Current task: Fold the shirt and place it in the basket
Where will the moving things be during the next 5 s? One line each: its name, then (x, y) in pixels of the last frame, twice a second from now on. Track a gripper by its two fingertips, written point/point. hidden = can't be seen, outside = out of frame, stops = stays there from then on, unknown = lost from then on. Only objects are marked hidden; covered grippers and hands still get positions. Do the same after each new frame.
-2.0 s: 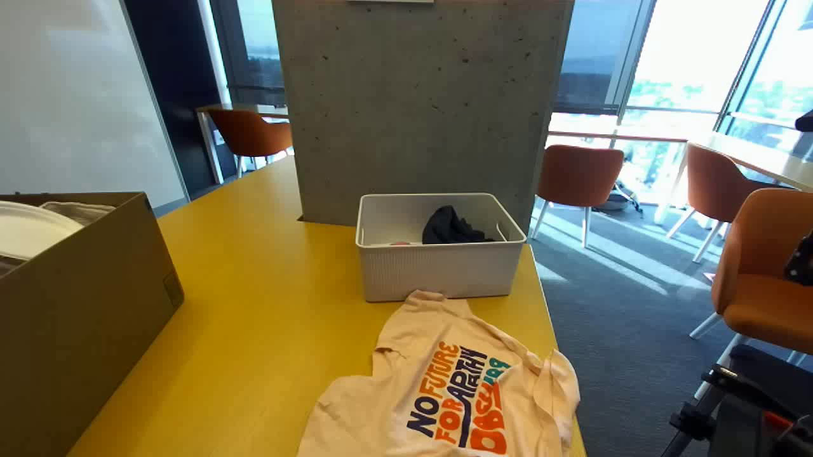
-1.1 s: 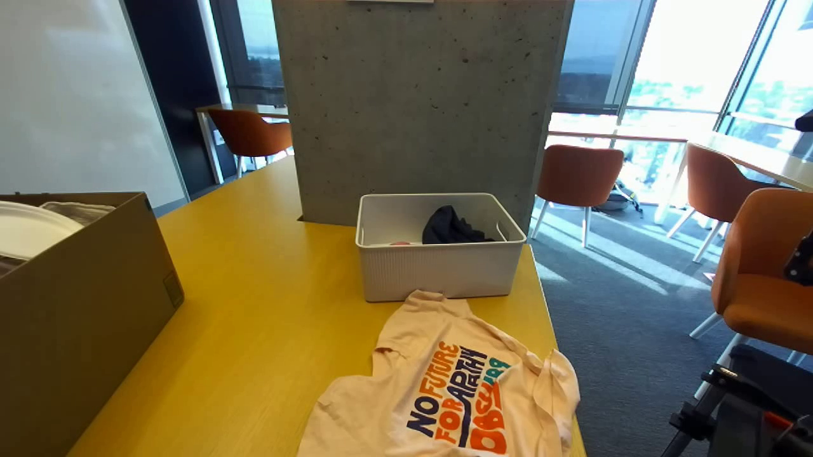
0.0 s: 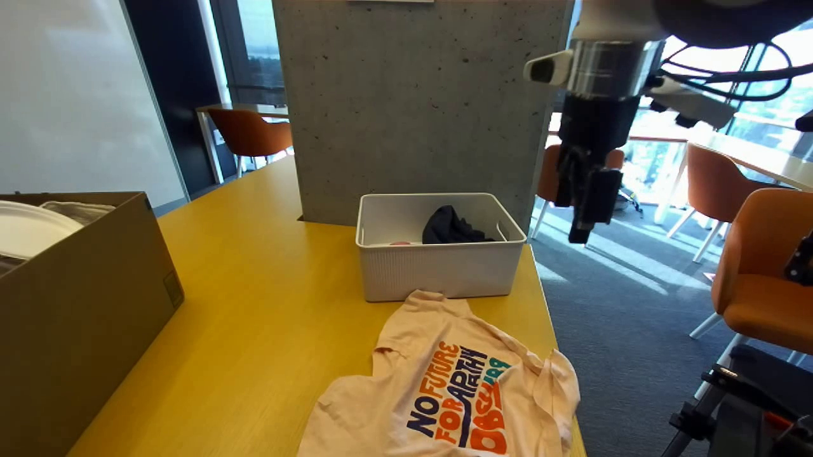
gripper: (567, 207)/(582, 241) (473, 250)/(485, 287) (413, 299)/(425, 339) (396, 285)/(406, 321) (369, 310)/(379, 351) (310, 414)/outside (343, 453)/outside (390, 406)/outside (370, 404)/outside (358, 414)/(361, 453) (348, 422)/(348, 428)

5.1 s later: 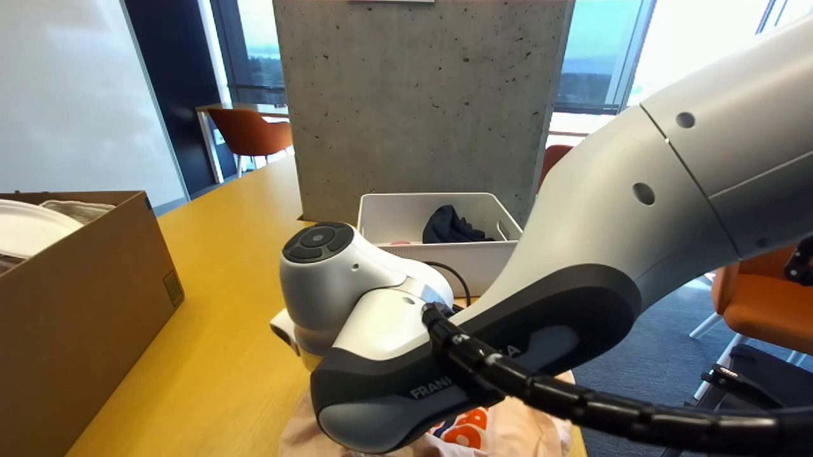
peach printed T-shirt: (442, 400) (439, 389) (409, 386) (373, 387) (341, 400) (337, 419) (376, 430) (403, 427) (428, 427) stops
gripper: (350, 414)/(351, 417) (343, 361)/(343, 363) (305, 339)/(305, 341) (272, 332)/(272, 334) (230, 351)/(230, 354) (286, 359)/(285, 362) (399, 380)/(398, 383) (509, 391)/(508, 394) (550, 365)/(540, 391) (481, 358)/(464, 420) (419, 440)/outside

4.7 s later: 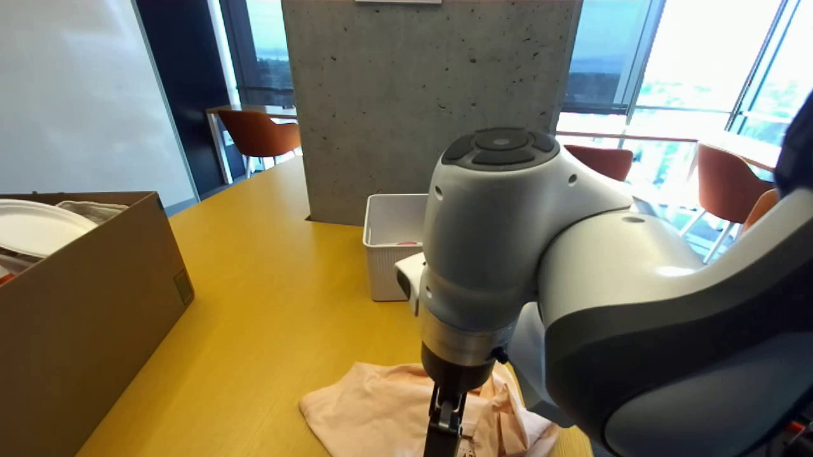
peach printed T-shirt: (428, 427) (428, 427) (428, 427) (428, 427) (428, 427) (428, 427) (428, 429) (427, 436) (432, 442) (464, 422) (469, 394)
gripper: (448, 381)/(436, 450) outside outside outside outside outside outside outside outside (549, 411)/(548, 415) (532, 326)/(531, 328)

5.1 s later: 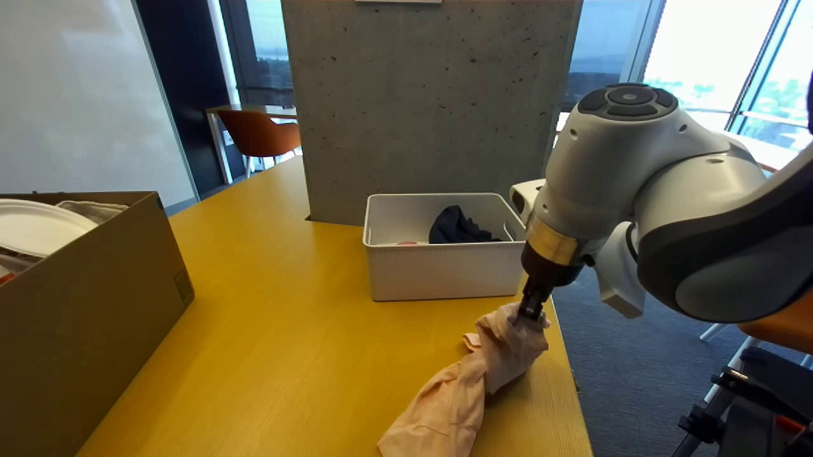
peach printed T-shirt: (470, 387) (467, 390) (466, 392) (466, 392) (466, 392) (466, 392) (465, 393) (457, 391) (462, 358) (496, 255) (523, 204)
gripper: (524, 312)/(523, 314) (509, 327)/(509, 329) (515, 317)/(507, 338) (576, 301)/(573, 349) (590, 293)/(598, 335) (534, 320)/(544, 362) (505, 335)/(515, 376) (491, 353)/(496, 375) (488, 319)/(489, 328) (519, 211)/(517, 218) (539, 161)/(536, 167)

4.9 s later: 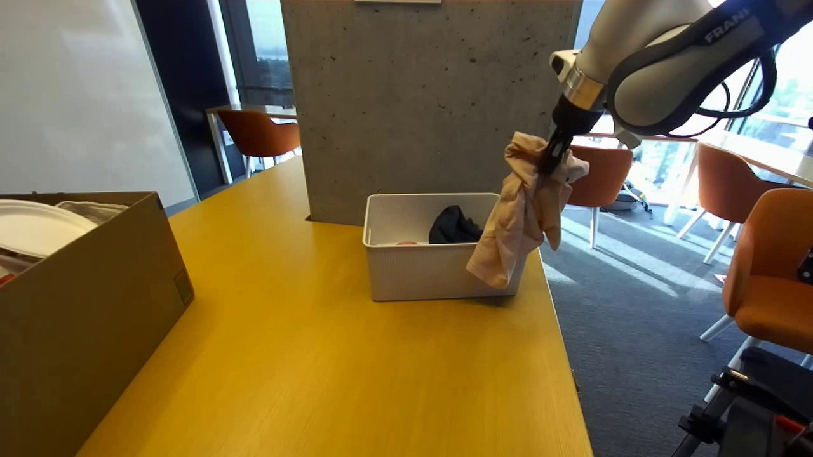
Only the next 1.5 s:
peach printed T-shirt: (525, 203) (513, 209) (502, 215) (488, 232)
gripper: (541, 164)/(539, 170) (517, 160)/(514, 165) (497, 183)/(495, 188) (481, 179)/(475, 194)

